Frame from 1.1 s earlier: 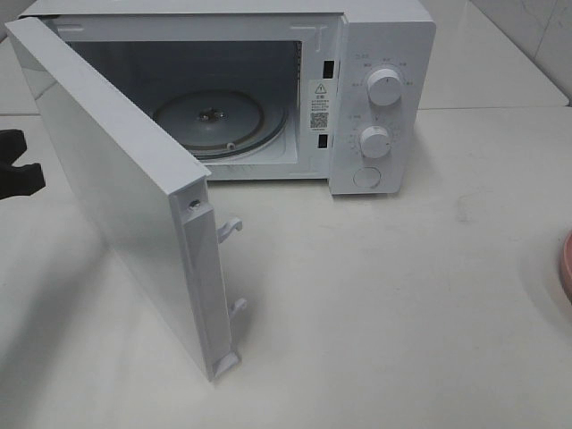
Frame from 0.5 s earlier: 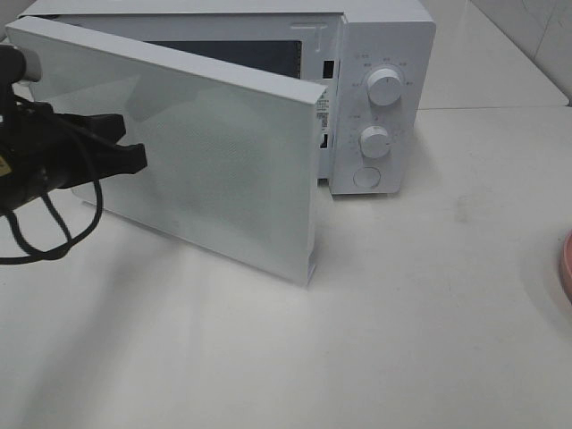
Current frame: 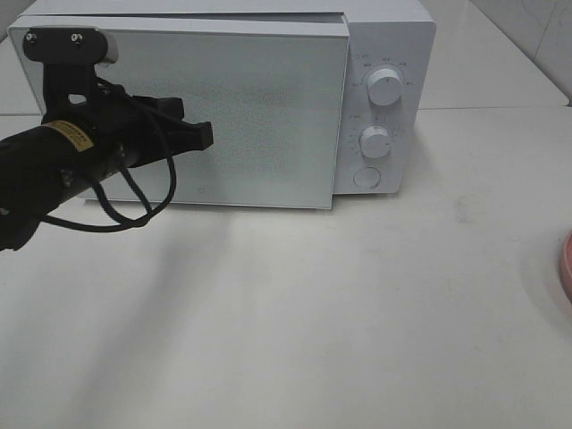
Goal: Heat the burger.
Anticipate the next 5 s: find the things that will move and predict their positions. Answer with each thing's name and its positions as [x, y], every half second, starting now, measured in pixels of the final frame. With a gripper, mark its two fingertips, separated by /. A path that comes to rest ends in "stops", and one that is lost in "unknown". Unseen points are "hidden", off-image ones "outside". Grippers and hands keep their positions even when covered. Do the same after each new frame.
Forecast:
black robot gripper: [212, 135]/[183, 110] [262, 115]/[230, 97] [298, 126]/[266, 109] [304, 122]/[272, 111] [300, 154]/[268, 134] [262, 239]/[257, 200] [156, 287]/[155, 242] [23, 236]/[11, 192] outside outside outside

